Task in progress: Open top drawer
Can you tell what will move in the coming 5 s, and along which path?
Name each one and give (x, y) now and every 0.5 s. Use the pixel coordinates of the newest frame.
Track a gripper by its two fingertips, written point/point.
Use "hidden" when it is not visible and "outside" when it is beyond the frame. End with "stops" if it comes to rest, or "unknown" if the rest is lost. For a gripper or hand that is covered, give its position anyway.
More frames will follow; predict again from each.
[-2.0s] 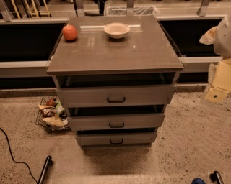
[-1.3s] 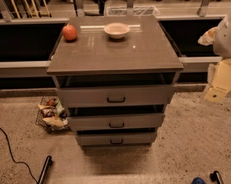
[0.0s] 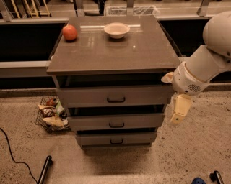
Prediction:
gray drawer with black handle: (116, 89) (116, 89) (116, 89) (116, 89) (116, 89) (116, 89) (116, 89) (116, 93) (116, 97) stops
robot gripper with tan fingers: (162, 80)/(174, 124) (152, 85)/(168, 126) (144, 87)/(160, 125) (138, 84)/(154, 121) (135, 81)/(149, 117) (133, 82)/(143, 114) (132, 84)/(137, 109) (132, 91)/(135, 104) (133, 99)/(136, 108) stops

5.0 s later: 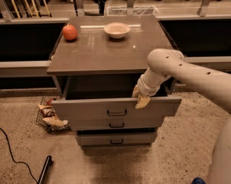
gray drawer with black handle: (116, 96) (116, 96) (116, 97) (116, 99) (117, 100) (117, 107) (117, 111) stops
robot gripper with tan fingers: (133, 99)/(136, 108) (132, 91)/(141, 115) (132, 92)/(142, 120) (133, 98)/(142, 124) (133, 105)/(141, 128) (136, 118)/(140, 128) (137, 125)/(141, 134) (137, 125)/(141, 134) (135, 121)/(141, 135) (134, 113)/(144, 137) (133, 104)/(154, 140)

